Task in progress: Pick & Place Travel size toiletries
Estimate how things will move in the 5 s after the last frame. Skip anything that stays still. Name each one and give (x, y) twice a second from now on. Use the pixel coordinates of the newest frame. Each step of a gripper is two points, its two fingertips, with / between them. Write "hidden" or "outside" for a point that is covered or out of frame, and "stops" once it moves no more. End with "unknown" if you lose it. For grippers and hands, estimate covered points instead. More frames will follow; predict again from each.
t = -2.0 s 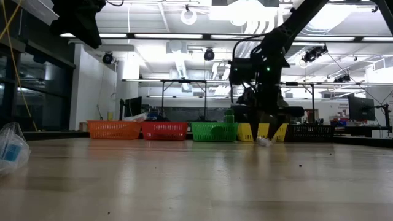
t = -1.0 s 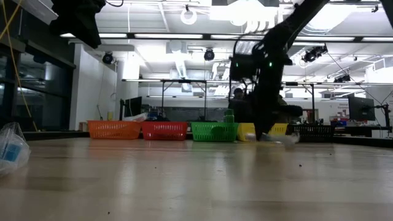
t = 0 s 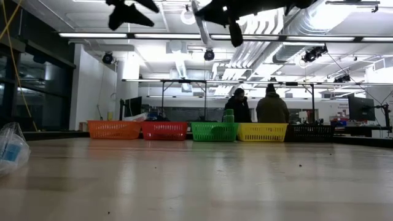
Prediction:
white toiletry in clear wrapper: (200, 21) (196, 8) (190, 2) (188, 2) (185, 5) (169, 32) (147, 74) (129, 108) (129, 114) (128, 117) (128, 117)
robot's left gripper: (152, 25)/(157, 13) (184, 9)/outside (192, 10)/outside (195, 1)/outside (193, 4)/(194, 1) (166, 49)/(167, 48) (129, 88)/(129, 88) (111, 117)/(111, 117) (106, 120)/(108, 121) (101, 93)/(107, 91) (95, 73)/(100, 69)
robot's right gripper: (196, 16)/(196, 16) outside outside outside outside outside outside/(229, 1) outside/(230, 6) outside/(230, 8) outside/(230, 12) outside/(229, 7)

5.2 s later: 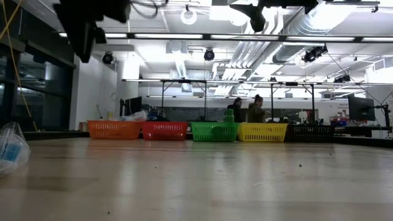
blue toothbrush in clear wrapper: (10, 149) (10, 149) (10, 149) (10, 149) (15, 150) (44, 134) (101, 93) (127, 90) (126, 108) (125, 113) (125, 115)
robot's left gripper: (87, 64)/(84, 58) (64, 67)/(27, 55) (42, 118)/outside (35, 150)/outside (13, 162)/outside (5, 146)/(1, 147) (87, 88)/(86, 88) (109, 95)/(110, 95) (109, 113)/(110, 114) (106, 117)/(106, 117) (104, 119)/(106, 122)

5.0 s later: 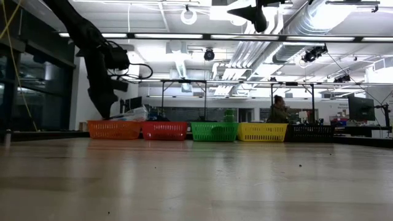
robot's left gripper: (104, 119)/(106, 122) (110, 110)/(116, 112) (120, 90)/(126, 87) (131, 37)/(133, 31) (129, 28)/(131, 20) (123, 11)/(120, 1) (110, 25)/(102, 15) (102, 38)/(95, 29) (105, 54)/(101, 46) (105, 57)/(101, 50) (105, 61)/(100, 54)
robot's right gripper: outside/(226, 11) outside/(225, 10) outside/(229, 3) outside outside/(238, 5) outside outside/(263, 15) outside/(282, 26) (298, 25)/(284, 48) (291, 38)/(285, 57) (289, 43)/(285, 62)

